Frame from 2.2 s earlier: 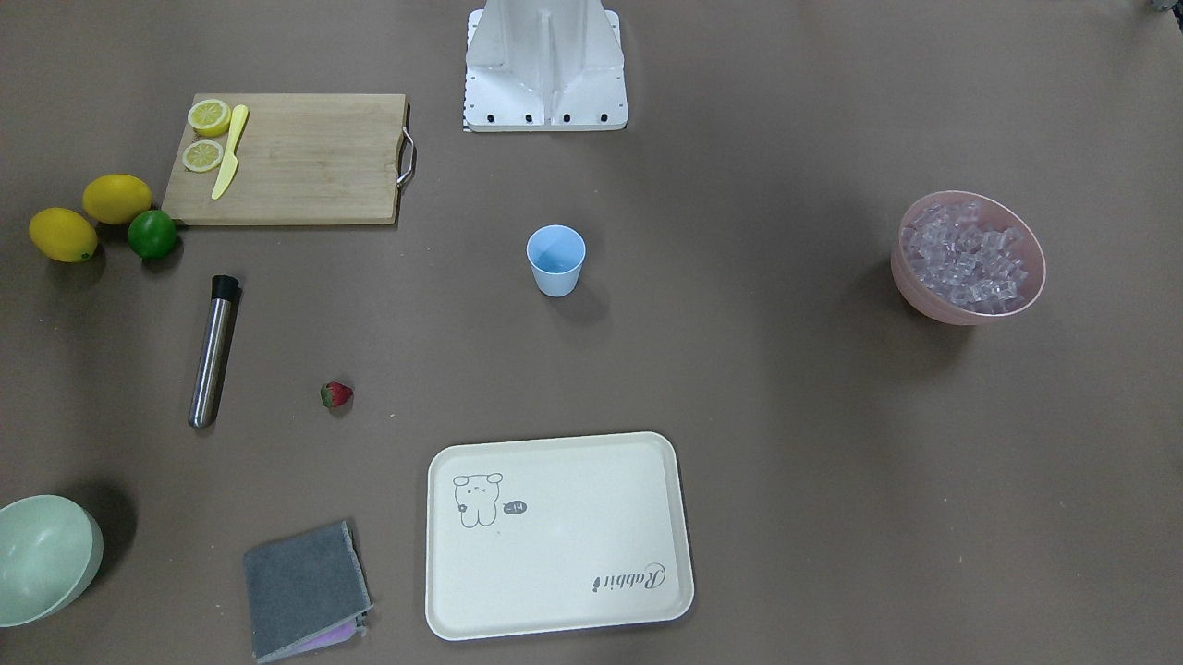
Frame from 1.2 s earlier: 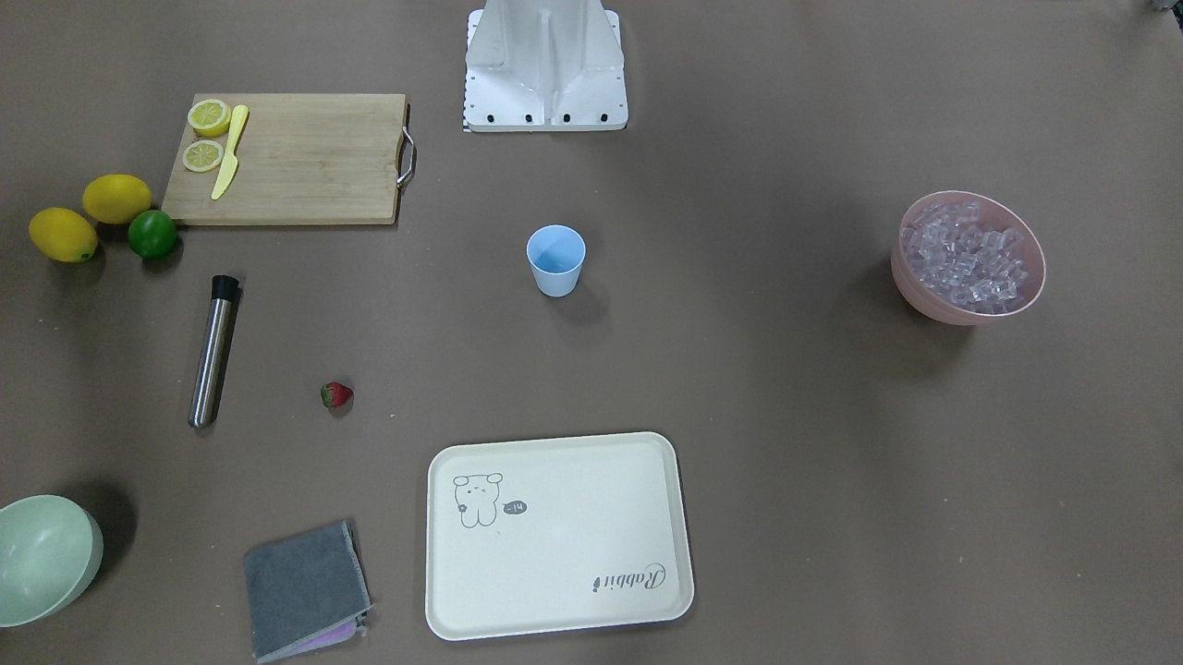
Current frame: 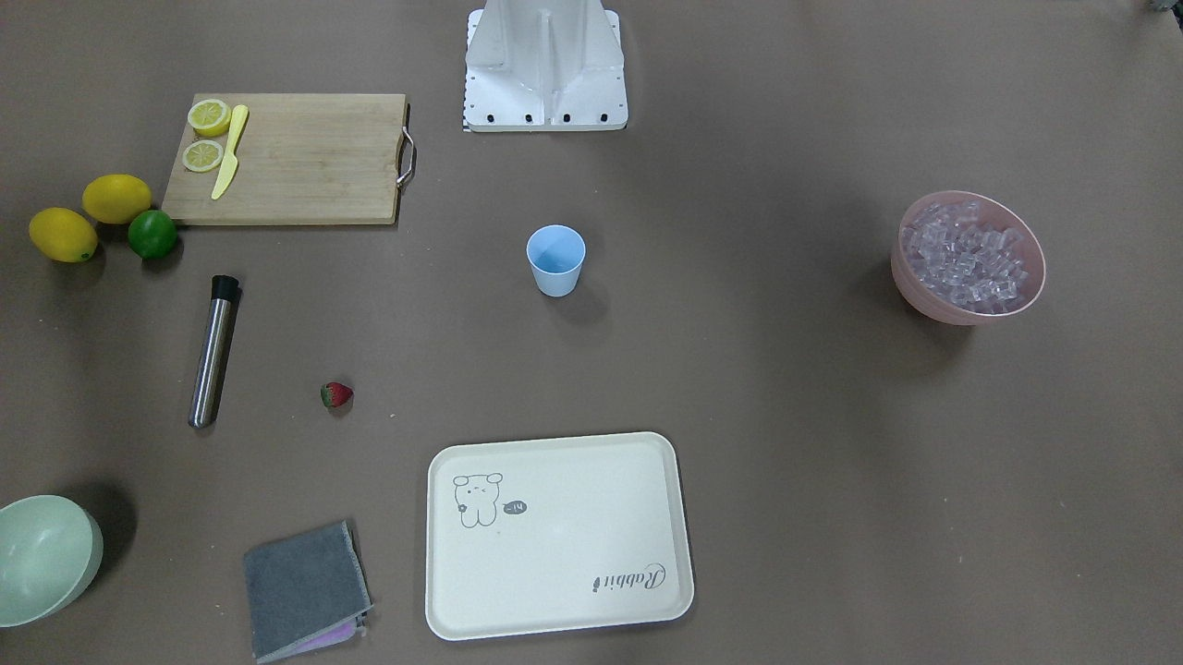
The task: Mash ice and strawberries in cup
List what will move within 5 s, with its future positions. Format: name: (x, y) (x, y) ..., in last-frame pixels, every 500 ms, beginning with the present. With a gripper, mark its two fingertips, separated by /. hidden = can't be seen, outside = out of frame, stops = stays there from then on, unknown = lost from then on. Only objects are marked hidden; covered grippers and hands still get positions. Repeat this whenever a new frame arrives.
robot's left gripper: outside outside outside outside/(1174, 346) (1058, 369)/(988, 328) (1014, 338)/(957, 286) (1002, 302)/(957, 249) (1002, 298)/(967, 246) (978, 293)/(949, 241) (962, 287)/(938, 234) (951, 284)/(929, 231)

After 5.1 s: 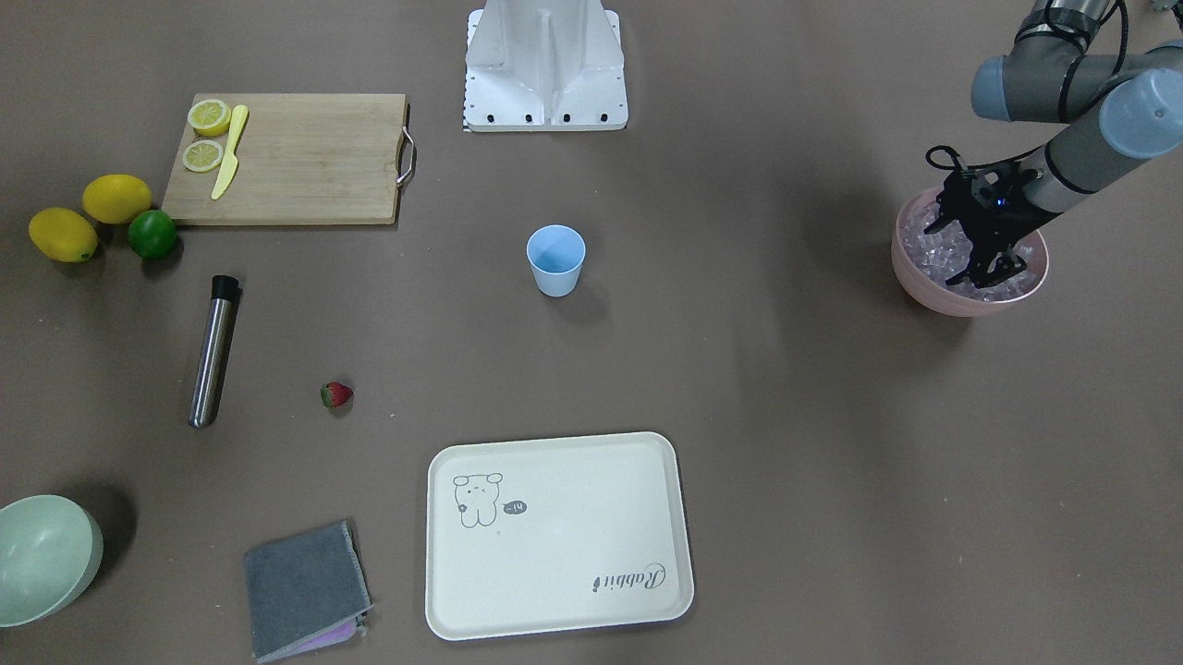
clear ice cube: (939, 259) (938, 260) (943, 261) (929, 272) (891, 290) (850, 306) (732, 285) (635, 261) (581, 239) (560, 237) (557, 249)
robot's left gripper: (951, 283)/(929, 233) (942, 278)/(929, 247) (946, 272)/(939, 255) (955, 279)/(947, 262) (928, 309)/(918, 290) (854, 318)/(841, 298) (737, 300)/(722, 282) (643, 273)/(629, 257) (579, 245)/(566, 229) (562, 245)/(549, 229) (558, 253)/(545, 237)
robot's right gripper: outside outside outside outside outside (12, 340)/outside (58, 337)/outside (44, 344)/outside (30, 348)/outside (22, 348)/outside (18, 346)/outside

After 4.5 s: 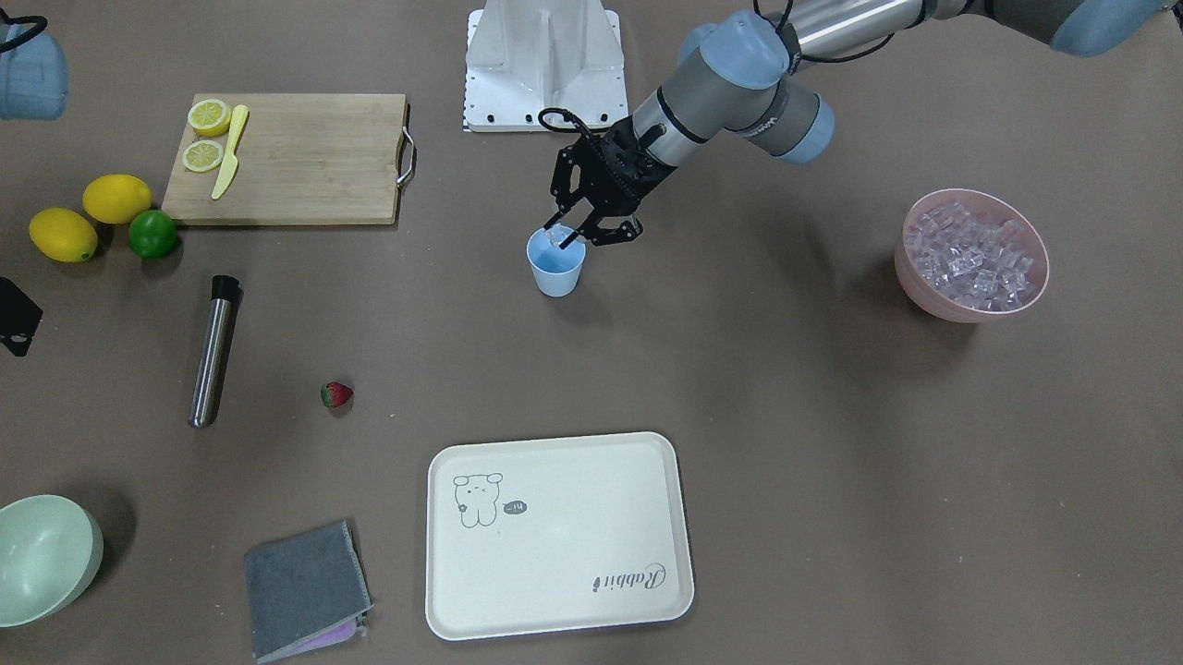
clear ice cube: (558, 236) (557, 250) (555, 263) stops
robot's left gripper: (561, 246)/(549, 231) (558, 253)/(545, 236) (592, 272)/(551, 218) (707, 306)/(664, 249) (901, 334)/(856, 275) (1021, 316)/(976, 259) (1028, 306)/(988, 249) (1025, 299)/(990, 245) (995, 299)/(964, 246) (976, 299)/(948, 248) (980, 300)/(953, 249)
robot's right gripper: (21, 348)/outside (18, 346)/outside (18, 347)/outside (30, 347)/outside (76, 340)/outside (105, 334)/(6, 337) (100, 331)/(0, 333) (87, 324)/outside (73, 319)/outside (60, 319)/outside (55, 318)/outside

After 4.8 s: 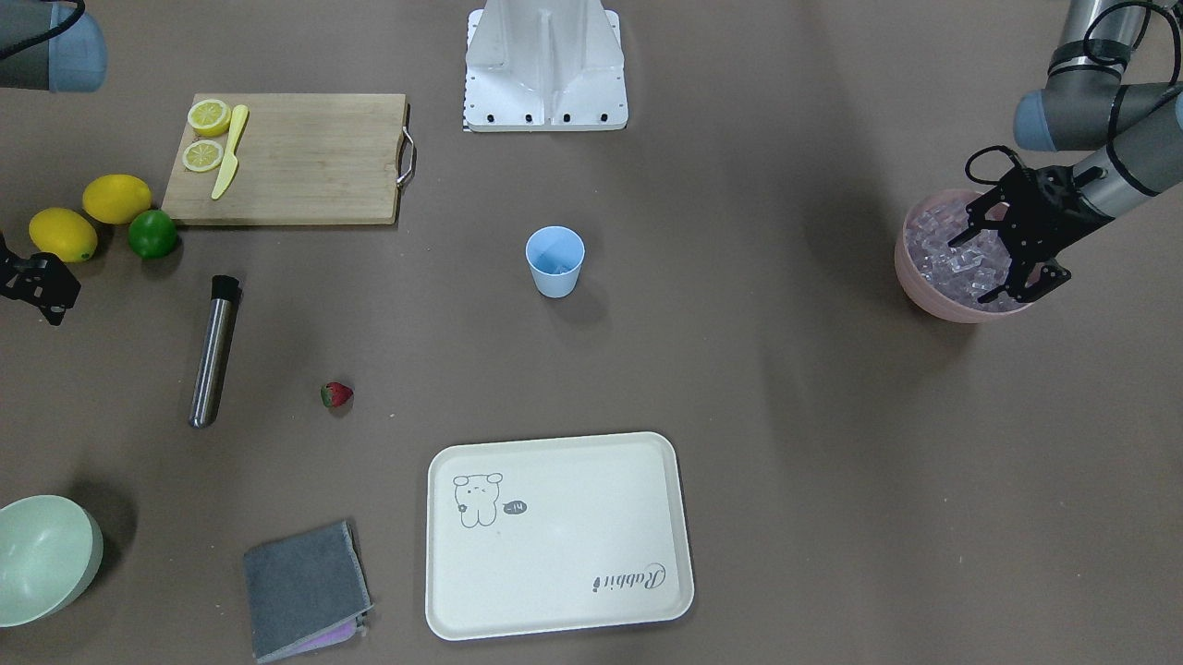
clear ice cube: (959, 268) (958, 269) (957, 269) (958, 271) (970, 275) (971, 281) (927, 287) (800, 274) (673, 260) (569, 248) (558, 243)
robot's left gripper: (979, 299)/(952, 248) (978, 298)/(952, 249) (967, 284)/(952, 254) (957, 280)/(948, 264) (968, 271)/(961, 257) (978, 293)/(971, 279) (945, 295)/(935, 281) (841, 288)/(831, 274) (679, 284)/(668, 271) (570, 255)/(559, 242) (562, 249)/(552, 237)
robot's right gripper: (56, 318)/outside (54, 319)/outside (47, 323)/outside (50, 324)/outside (57, 325)/outside (79, 323)/outside (109, 321)/(12, 316) (121, 320)/(25, 316) (124, 320)/(29, 316) (112, 322)/(15, 316) (108, 319)/(11, 313)

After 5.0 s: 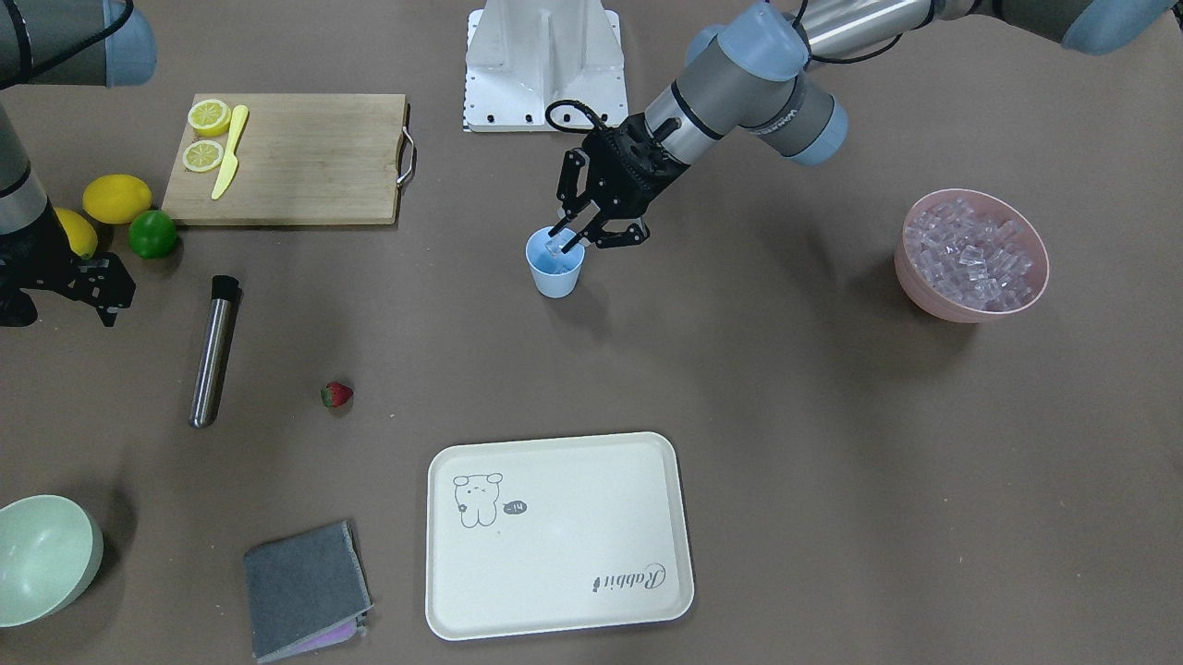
robot's left gripper: (563, 250)/(553, 238) (559, 244)/(549, 232) (566, 248)/(555, 234) (614, 267)/(573, 215) (727, 296)/(687, 240) (858, 309)/(820, 251) (964, 318)/(929, 259) (990, 316)/(959, 259) (992, 321)/(966, 264) (993, 312)/(969, 257) (999, 295)/(976, 242)
robot's right gripper: (108, 319)/(11, 313) (107, 319)/(10, 312) (109, 318)/(12, 311) (110, 317)/(13, 311) (115, 316)/(19, 310) (120, 314)/(26, 309) (122, 314)/(28, 308) (110, 309)/(18, 301) (92, 304)/(1, 290) (64, 294)/outside (58, 292)/outside

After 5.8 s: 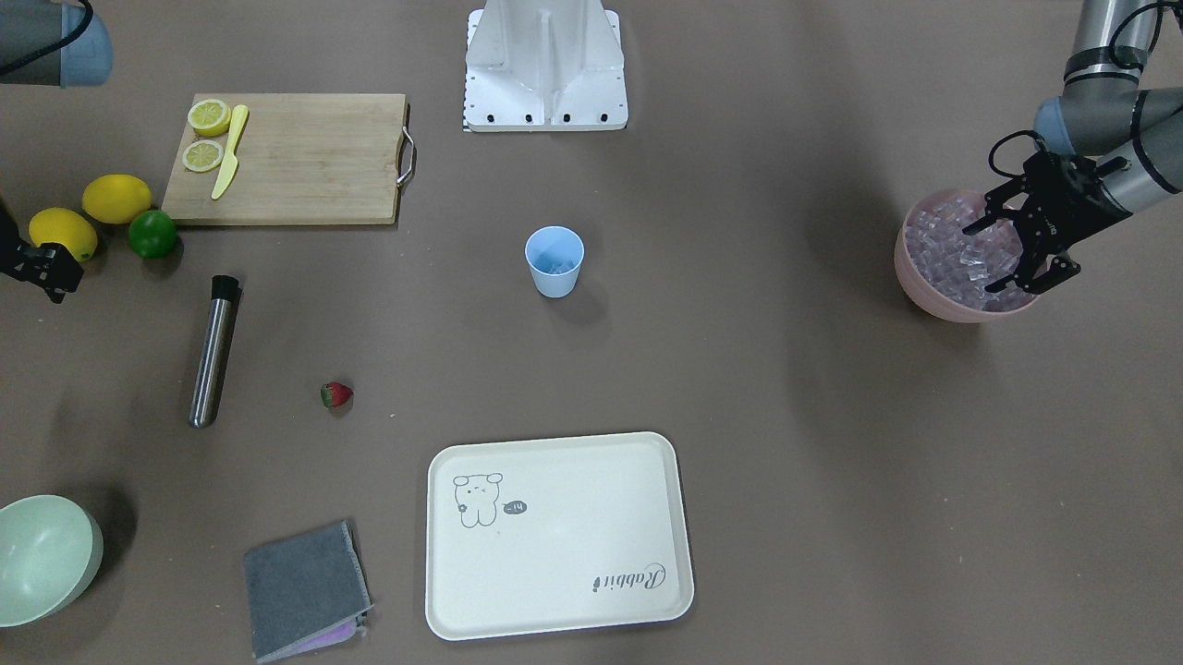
clear ice cube: (976, 270) (969, 273) (961, 276) (954, 279) (982, 295) (993, 302) (927, 295) (838, 284) (741, 266) (644, 249) (556, 233)
robot's left gripper: (987, 289)/(966, 236) (984, 291)/(965, 242) (968, 285)/(959, 260) (955, 295)/(945, 268) (980, 315)/(968, 287) (1005, 318)/(989, 287) (966, 322)/(947, 290) (838, 302)/(818, 270) (686, 280)/(666, 250) (590, 256)/(570, 230) (565, 250)/(546, 225)
robot's right gripper: (58, 296)/outside (54, 296)/outside (54, 297)/outside (56, 299)/outside (82, 304)/outside (113, 305)/(21, 296) (126, 306)/(34, 299) (131, 306)/(39, 300) (121, 307)/(27, 302) (112, 307)/(16, 301) (107, 306)/(11, 299)

